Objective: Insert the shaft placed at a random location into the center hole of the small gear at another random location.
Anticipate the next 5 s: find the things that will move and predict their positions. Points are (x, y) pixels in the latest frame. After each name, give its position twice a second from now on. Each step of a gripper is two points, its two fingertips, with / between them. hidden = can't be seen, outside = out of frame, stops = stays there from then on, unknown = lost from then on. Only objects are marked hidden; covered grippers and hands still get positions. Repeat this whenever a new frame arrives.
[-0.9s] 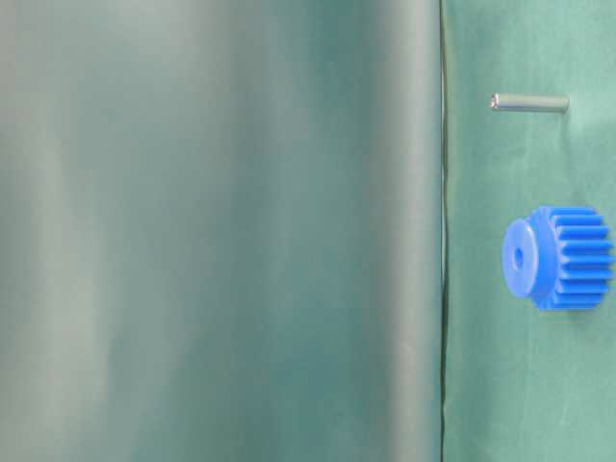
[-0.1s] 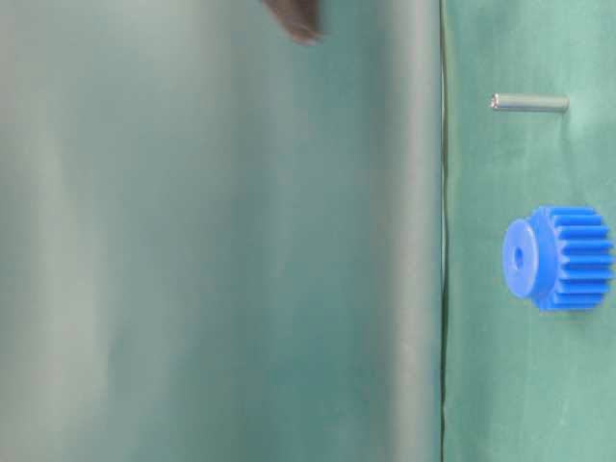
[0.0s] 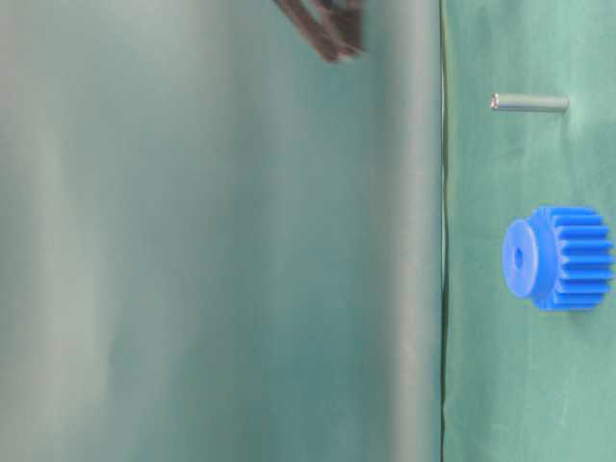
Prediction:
silver metal shaft: (529, 102) (529, 102) (529, 102) (512, 103) (454, 109) (438, 139) (432, 249) (467, 253) (471, 258) (476, 263) (482, 268)
black and white gripper: (354, 55)/(332, 60) (476, 104)/(446, 101) (501, 116)/(480, 113) (484, 116)/(473, 115) (423, 123)/(413, 122) (405, 154)/(397, 151) (398, 265)/(391, 262) (432, 270)/(424, 268) (437, 275)/(429, 273) (441, 280)/(434, 278) (447, 286)/(440, 283)

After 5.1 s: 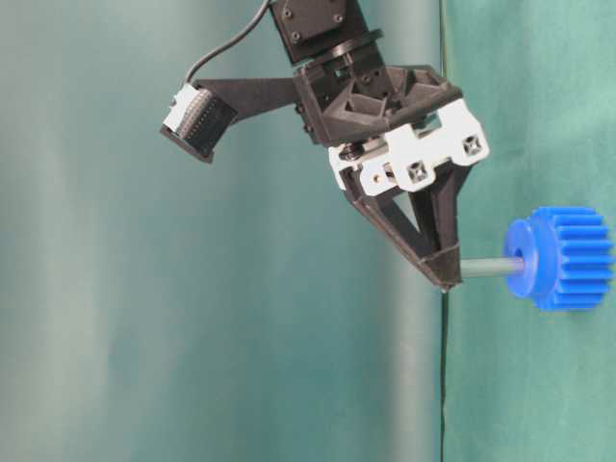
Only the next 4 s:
silver metal shaft: (485, 268) (485, 268) (428, 259) (475, 258) (508, 258) (523, 257) (537, 256) stops
black and white gripper: (450, 287)/(443, 284) (450, 287)/(443, 284) (393, 277)/(386, 275) (441, 277)/(433, 274) (475, 276)/(463, 271) (490, 277)/(469, 266) (505, 277)/(475, 261) (403, 251)/(378, 237) (367, 119)/(345, 120)

